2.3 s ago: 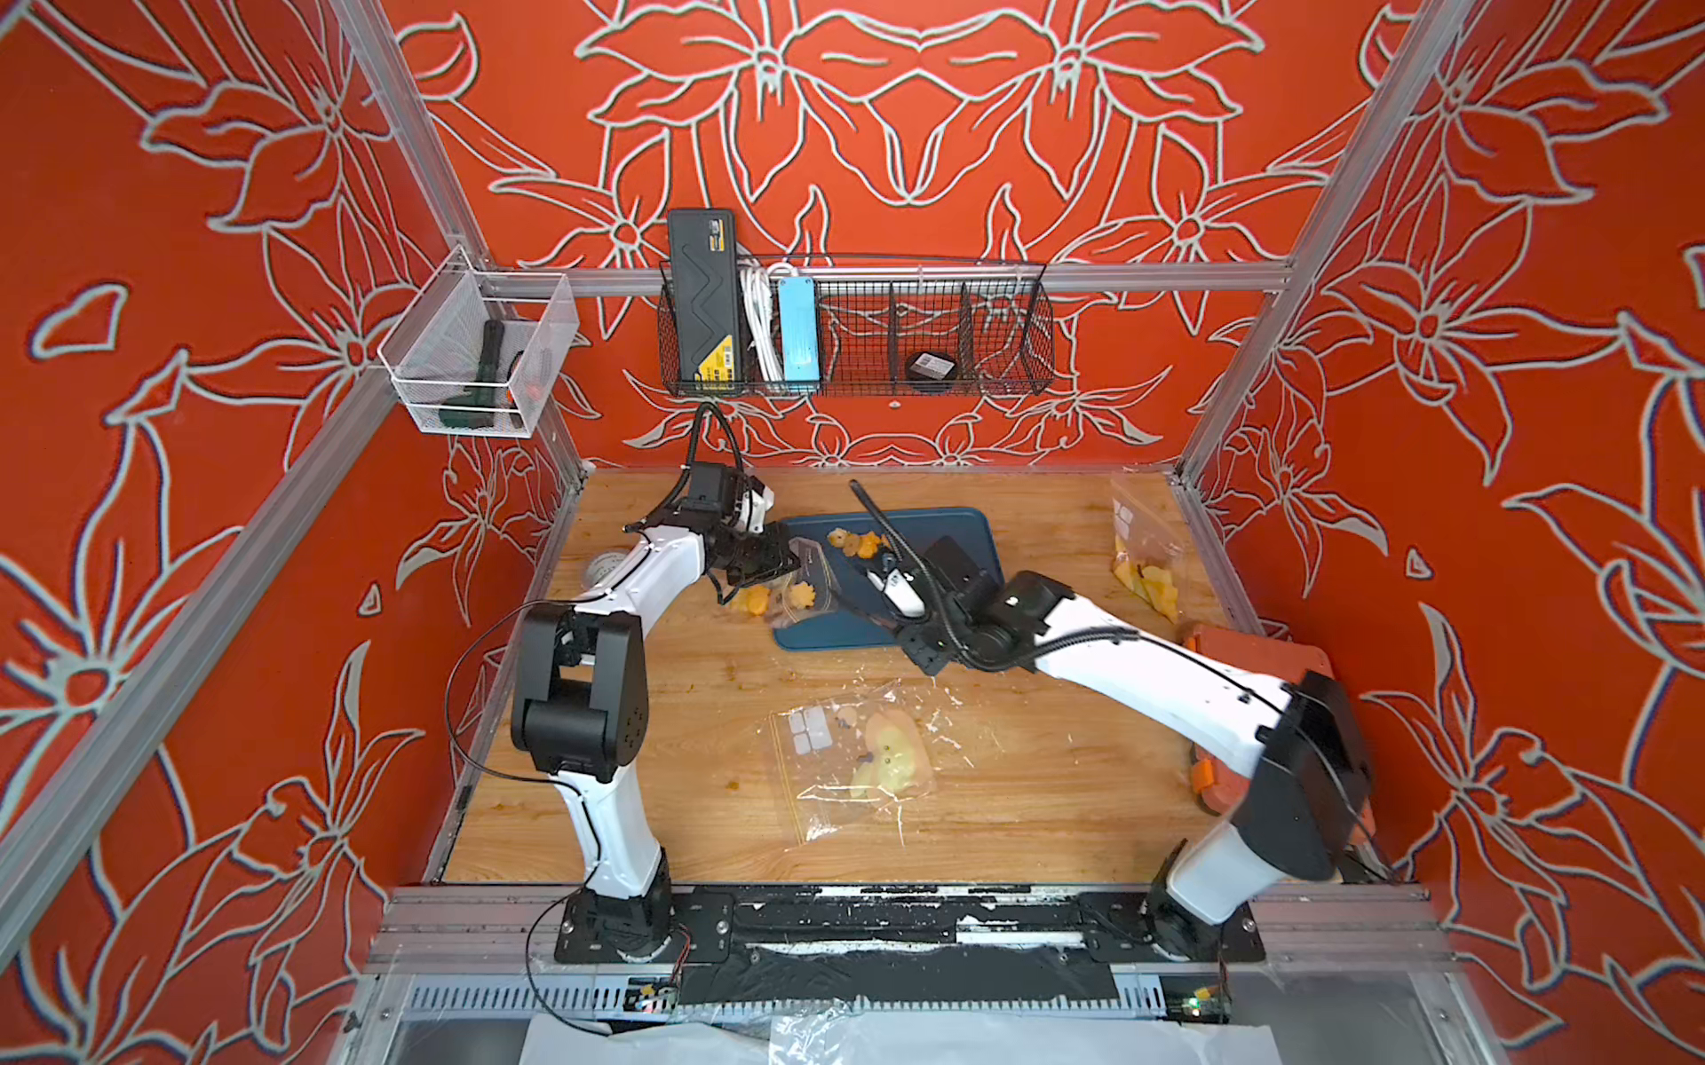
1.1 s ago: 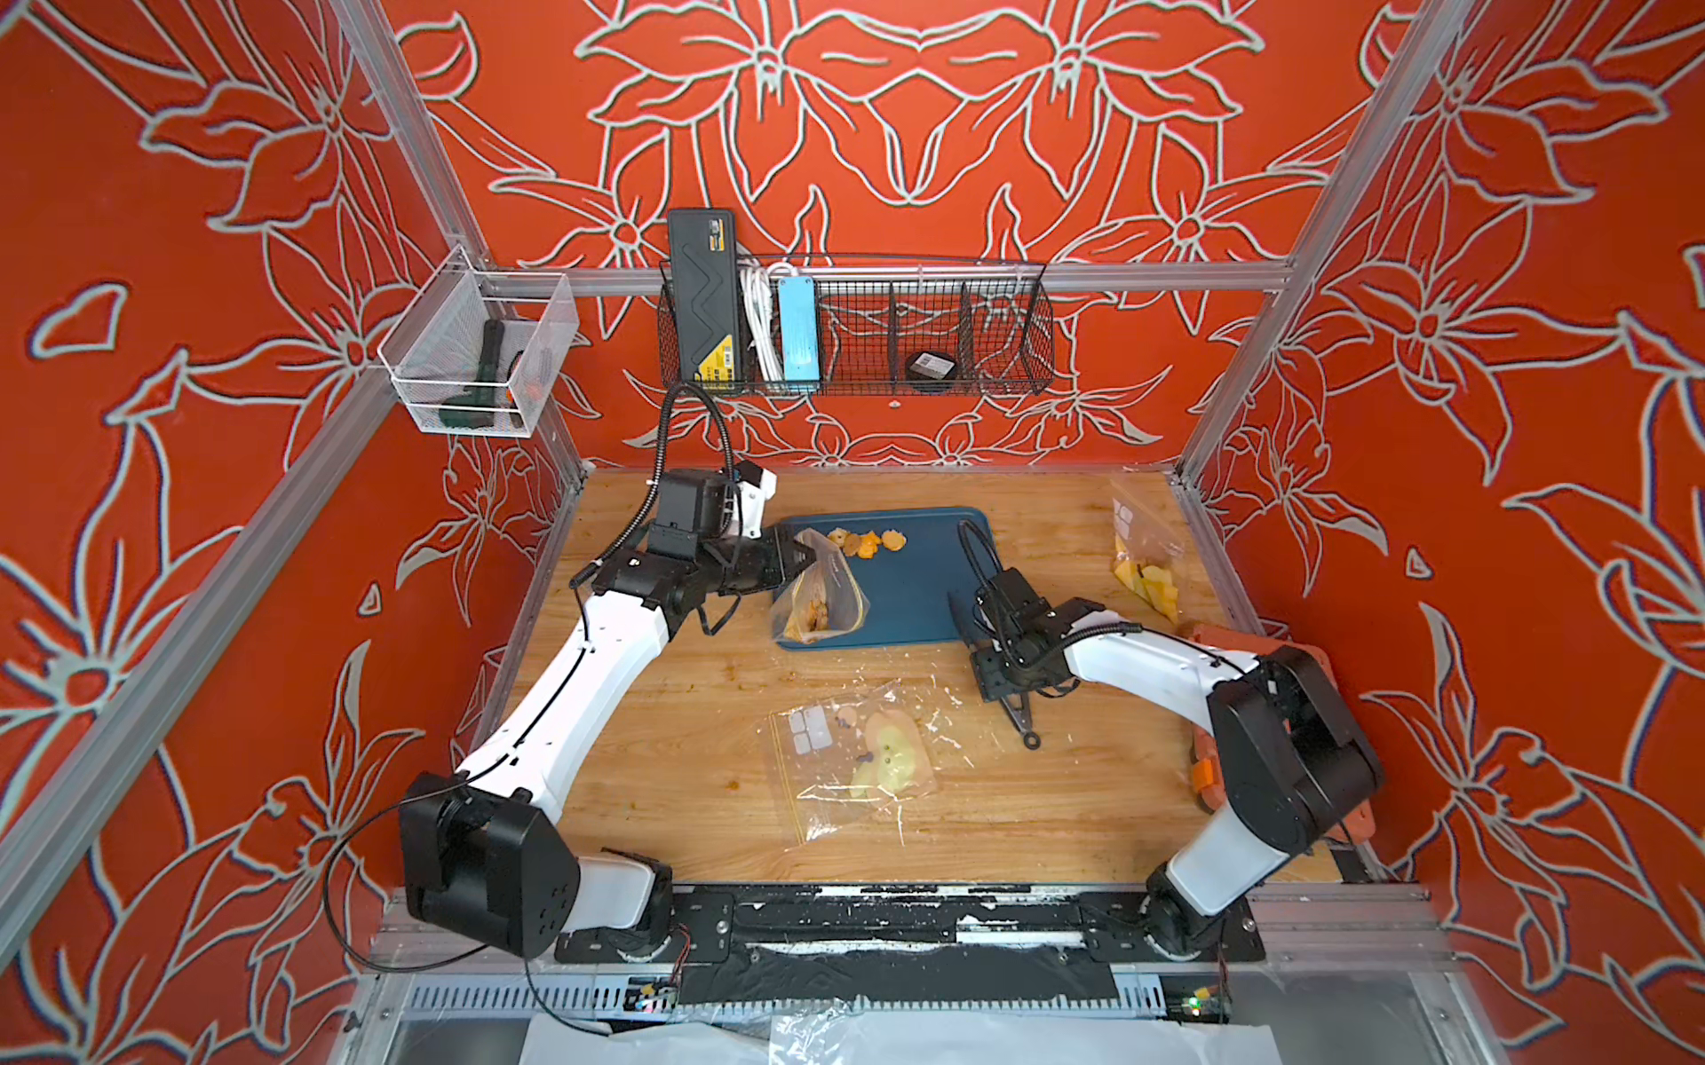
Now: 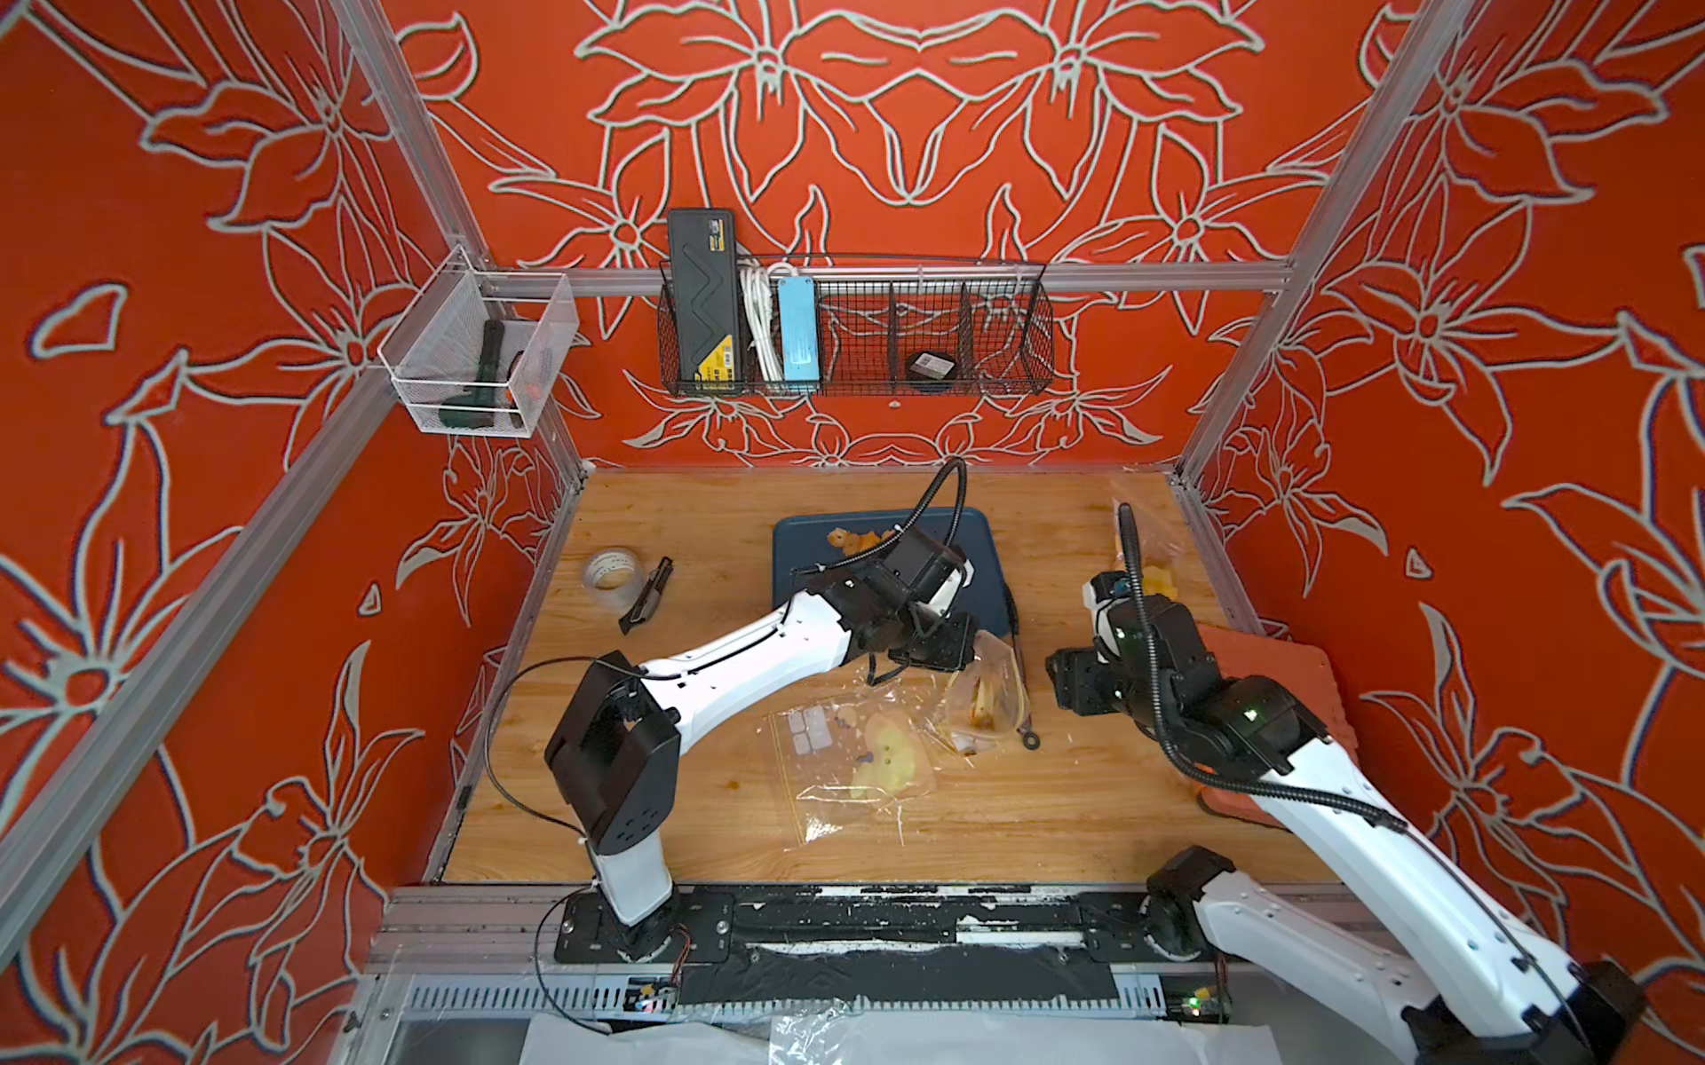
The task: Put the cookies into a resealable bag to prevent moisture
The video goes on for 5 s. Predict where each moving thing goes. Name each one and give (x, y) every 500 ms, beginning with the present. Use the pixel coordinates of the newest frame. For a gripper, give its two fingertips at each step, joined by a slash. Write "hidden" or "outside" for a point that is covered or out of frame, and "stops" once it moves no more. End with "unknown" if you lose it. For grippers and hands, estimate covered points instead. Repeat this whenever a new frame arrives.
clear zip bag with yellow print and cookies: (983, 692) (985, 691) (987, 690) (989, 688) (991, 684) (991, 684) (971, 673) (951, 661) (932, 651) (919, 642) (916, 642)
left gripper: (975, 639)/(970, 658) (966, 675)/(954, 698) (957, 711)/(939, 738) (970, 738)/(950, 767) (1018, 753)/(1002, 780) (1007, 764)/(999, 785) (964, 722)/(956, 742) (921, 680)/(913, 698) (883, 643)/(875, 659) (861, 623)/(852, 636) (861, 620)/(852, 634)
right gripper: (1050, 663)/(1058, 695) (1033, 655)/(1041, 681) (1017, 647)/(1025, 666) (1007, 640)/(1015, 656) (1007, 636)/(1015, 652) (1007, 636)/(1015, 652) (1011, 619)/(1022, 641) (1015, 602)/(1028, 629) (1012, 586)/(1026, 616) (983, 575)/(991, 594) (959, 562)/(964, 578)

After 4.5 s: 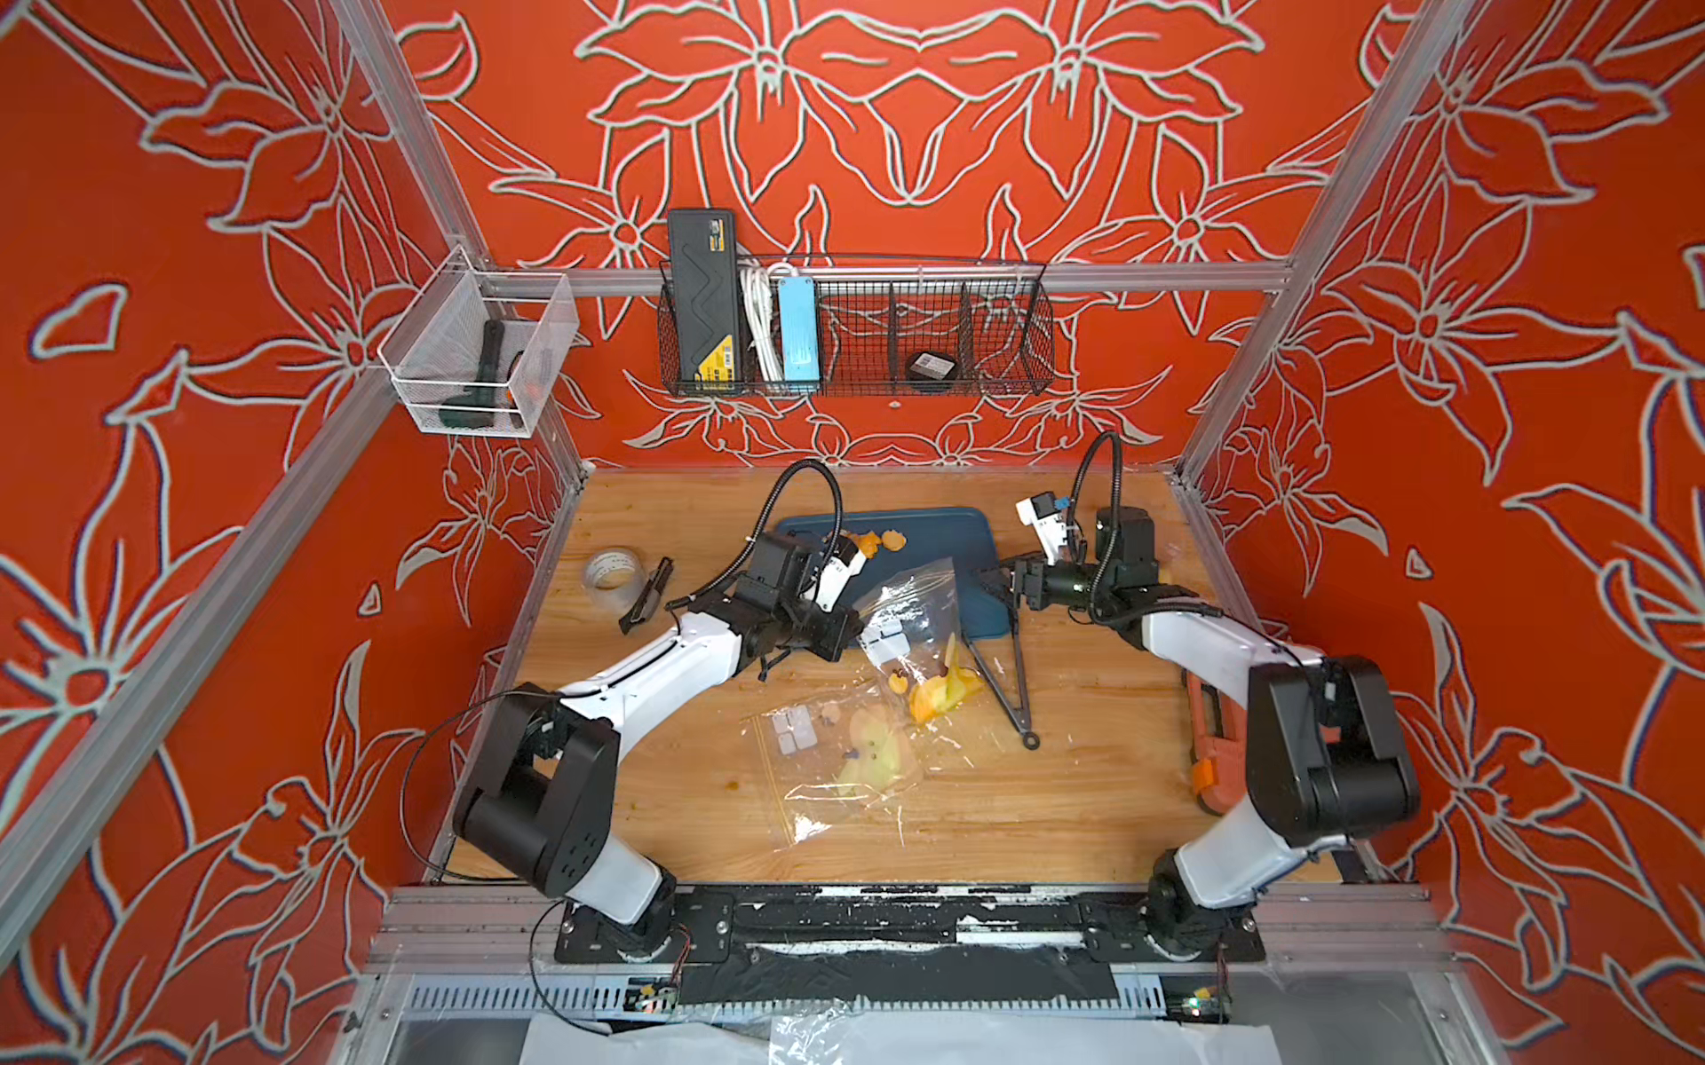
left gripper: (861, 623)/(852, 636) (861, 620)/(852, 634) (858, 618)/(850, 631) (855, 612)/(847, 624) (853, 606)/(845, 616) (858, 606)/(850, 617) (861, 607)/(852, 618) (862, 609)/(851, 622) (866, 597)/(854, 615) (871, 575)/(861, 596) (887, 589)/(875, 603)
right gripper: (983, 575)/(991, 594) (959, 562)/(964, 578) (940, 572)/(951, 586) (956, 576)/(966, 589) (972, 580)/(980, 593) (964, 614)/(974, 626) (965, 631)/(976, 642) (968, 628)/(979, 638) stops

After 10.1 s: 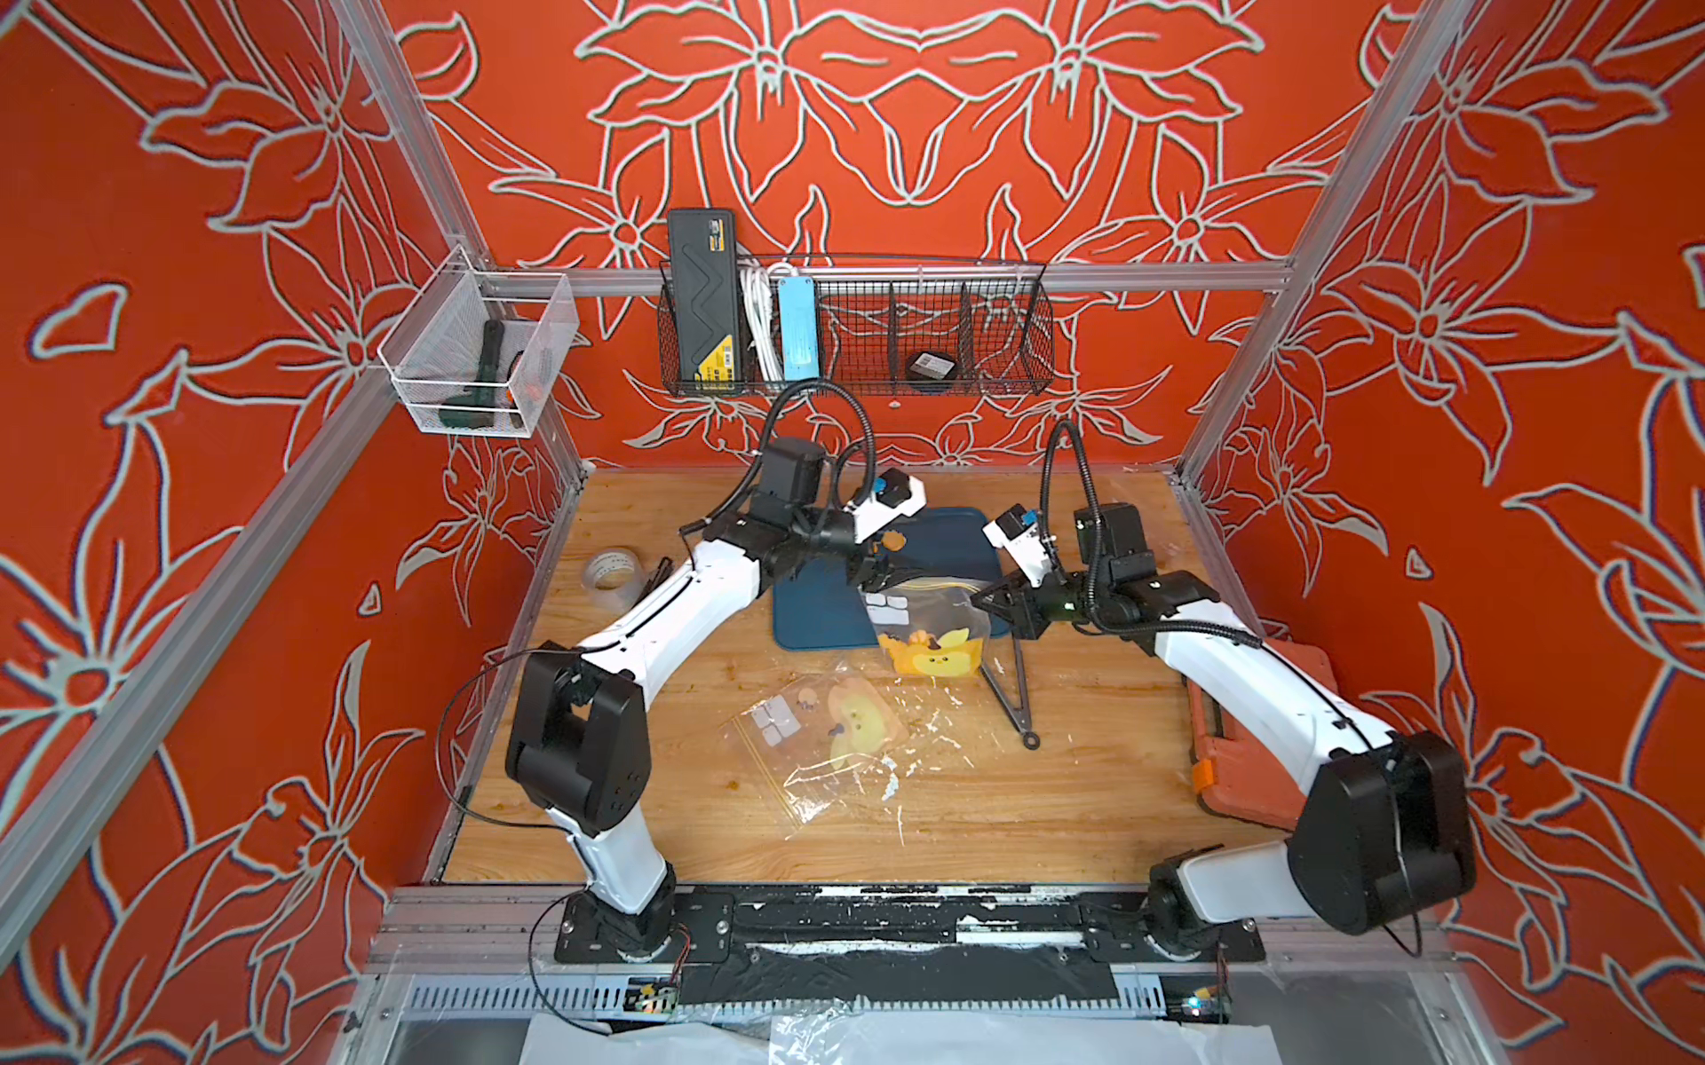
clear zip bag with yellow print and cookies: (930, 628) (928, 628) (928, 629) (930, 630) (932, 631) (941, 624) (949, 618) (963, 609) (1018, 570) (1059, 543) (1099, 548)
left gripper: (892, 572)/(879, 583) (939, 582)/(927, 593) (965, 588)/(954, 599) (960, 588)/(950, 597) (951, 588)/(941, 596) (907, 580)/(890, 593) (871, 573)/(849, 592) (863, 569)/(841, 592) (842, 532)/(827, 571) stops
right gripper: (972, 596)/(983, 607) (972, 596)/(983, 607) (973, 596)/(984, 607) (974, 596)/(985, 607) (975, 596)/(986, 607) (987, 589)/(997, 600) (996, 583)/(1007, 594) (1006, 572)/(1016, 583) (1049, 521)/(1057, 535) (1074, 491)/(1080, 509) (1105, 502)/(1112, 519)

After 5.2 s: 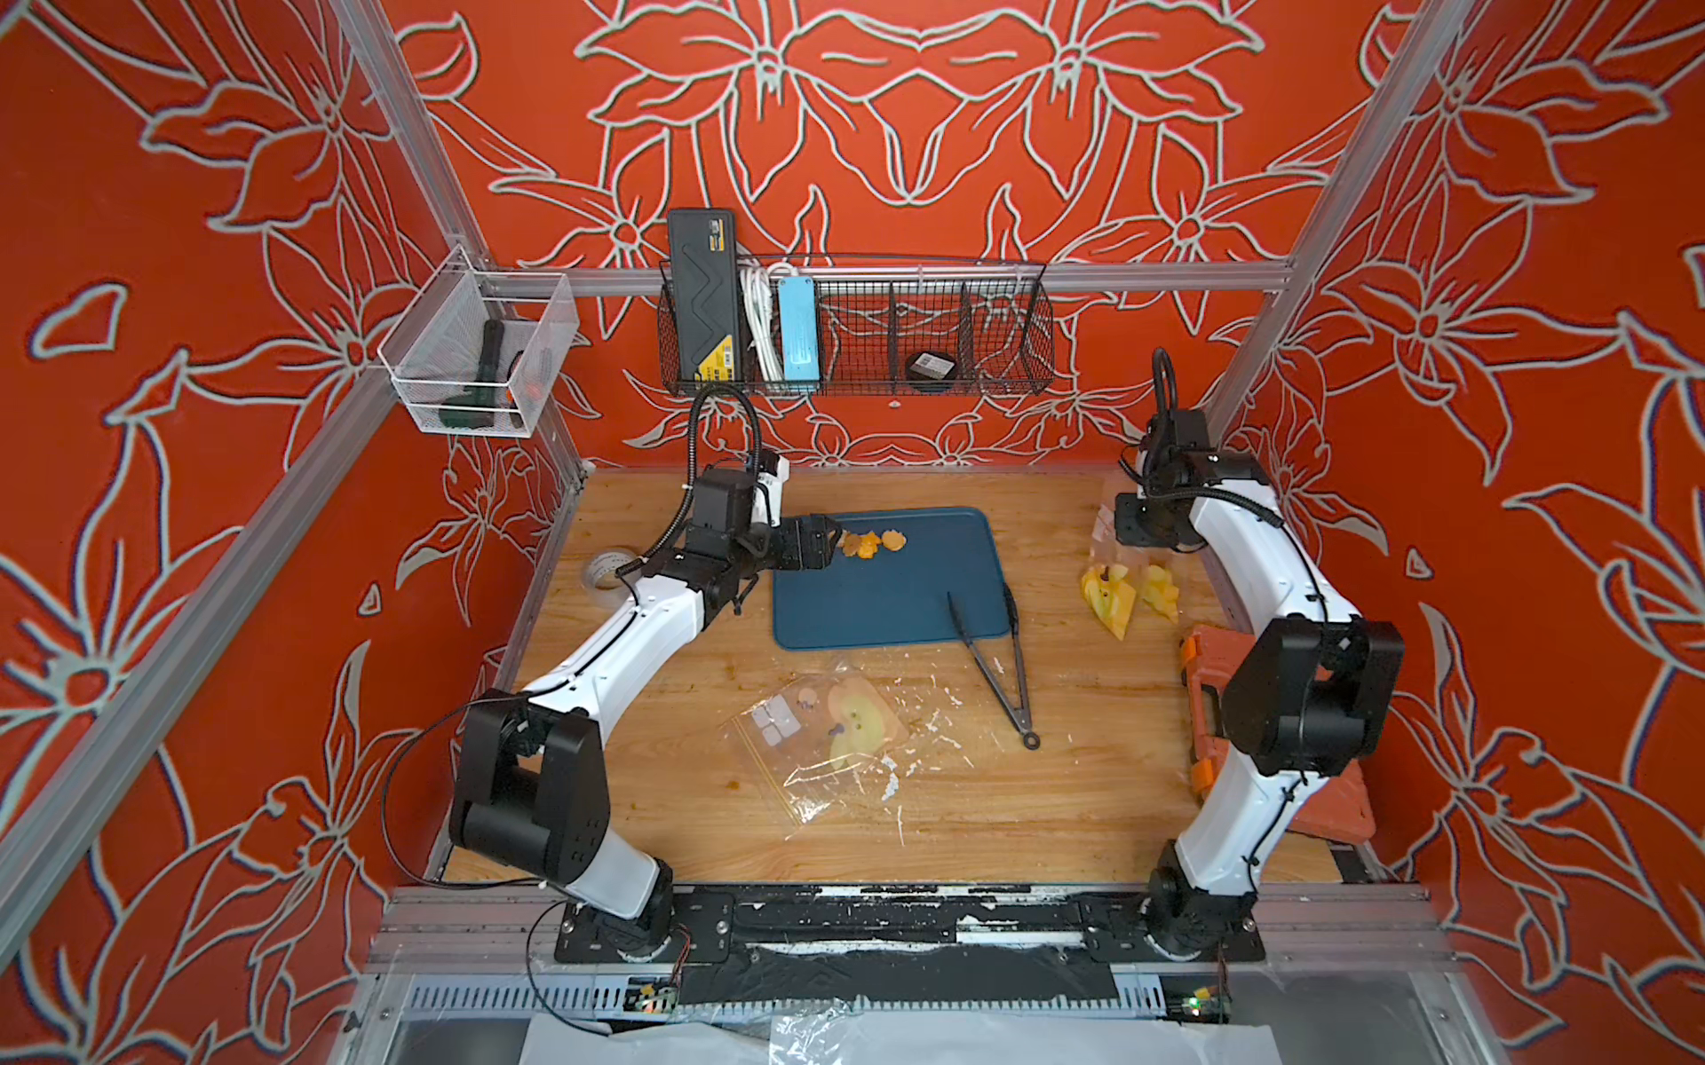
empty clear zip bag with pale yellow print: (836, 738) (836, 738) (836, 738) (836, 738) (836, 738) (856, 734) (871, 730) stops
left gripper: (842, 530)/(831, 559) (831, 535)/(821, 570) (807, 690)/(802, 722) (765, 708)/(757, 732) (770, 711)/(762, 732) (771, 728)/(760, 751) (778, 759)/(766, 781) (787, 762)/(777, 783) (799, 754)/(789, 775) (812, 741)/(803, 759) (821, 730)/(813, 743)
right gripper: (1119, 517)/(1127, 532) (1143, 509)/(1146, 538) (916, 690)/(932, 722) (842, 695)/(858, 724) (847, 698)/(861, 724) (901, 708)/(908, 732) (928, 708)/(933, 730) stops

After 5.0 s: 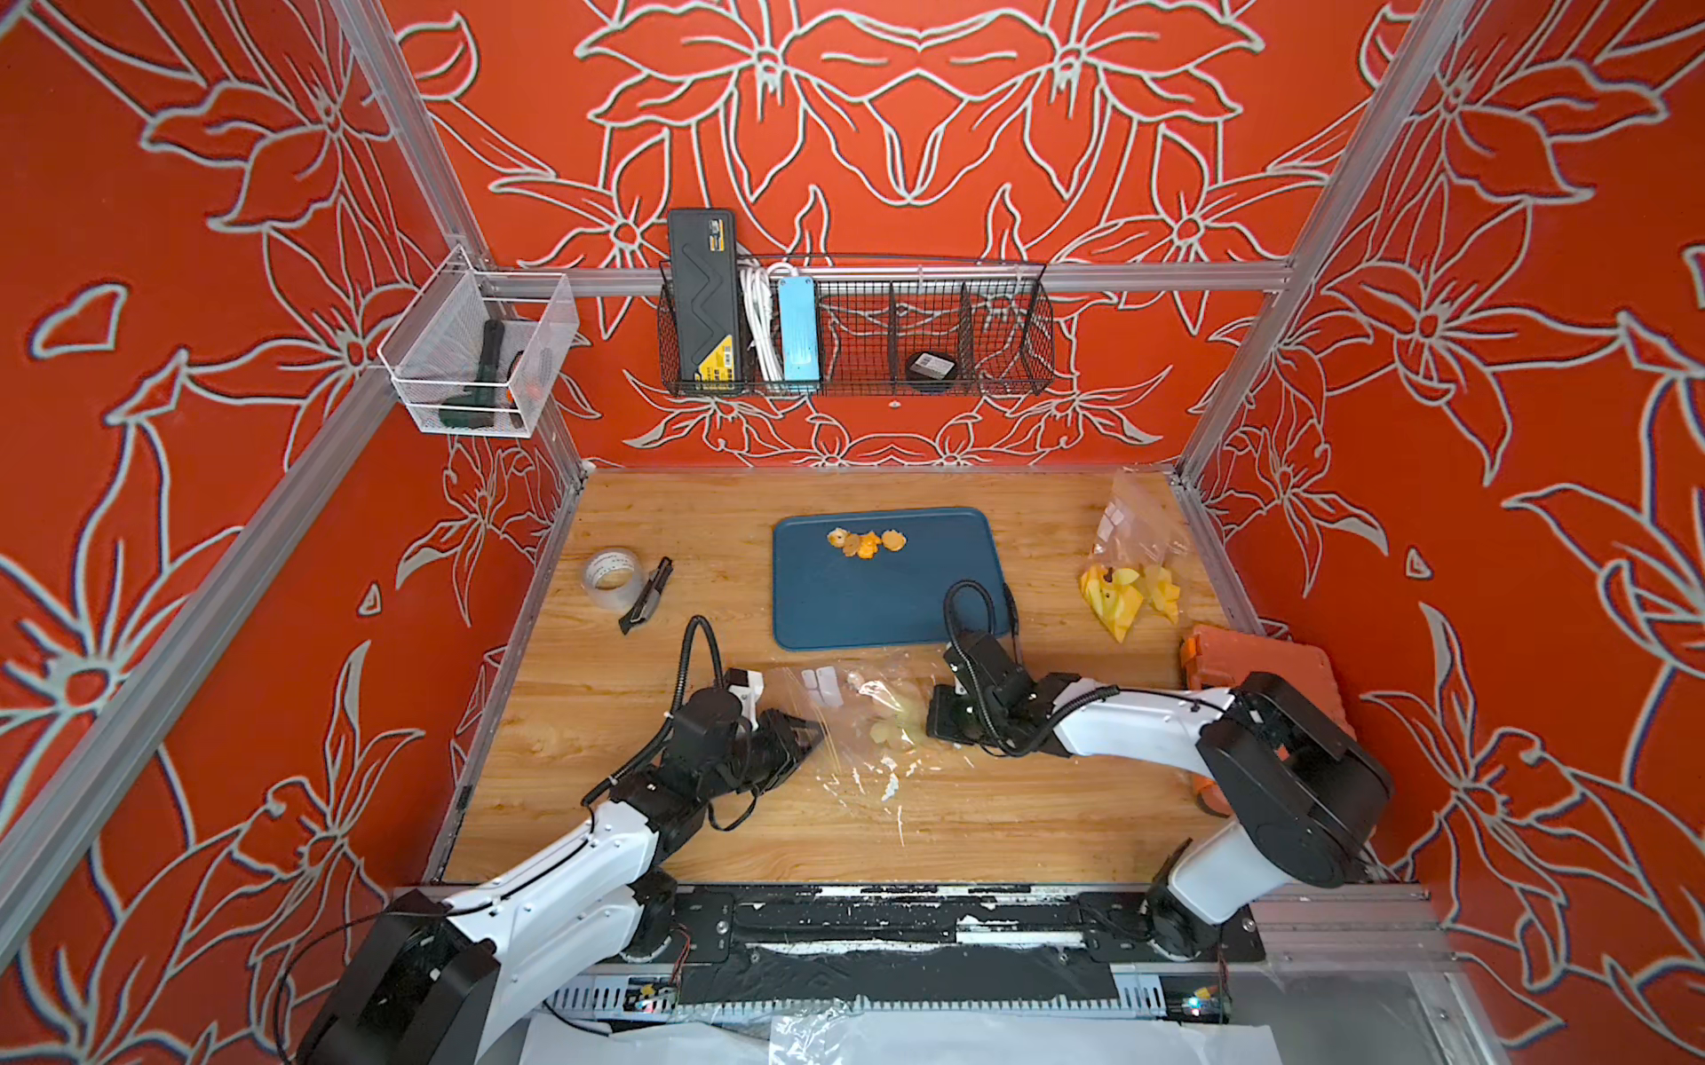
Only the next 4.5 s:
empty clear zip bag with pale yellow print: (866, 724) (863, 719) (861, 711) (714, 607) (741, 625) (754, 620) (761, 615) (764, 611) (765, 610) (747, 590)
black tongs: (996, 668) (996, 668) (996, 668) (996, 668) (996, 668) (996, 668) (980, 654) (951, 630) (890, 618) (923, 591)
left gripper: (821, 730)/(813, 743) (818, 719)/(810, 735) (810, 714)/(802, 730) (759, 610)/(749, 626) (792, 632)/(781, 648) (801, 611)/(796, 629) (805, 602)/(803, 619) (807, 602)/(804, 618) (810, 602)/(807, 618) (794, 575)/(792, 591)
right gripper: (930, 708)/(932, 730) (930, 708)/(932, 730) (932, 711)/(938, 732) (986, 690)/(1002, 714) (991, 707)/(1022, 714) (991, 699)/(1019, 697) (977, 680)/(1002, 672) (953, 655)/(975, 642) (892, 639)/(914, 626) (921, 610)/(943, 599)

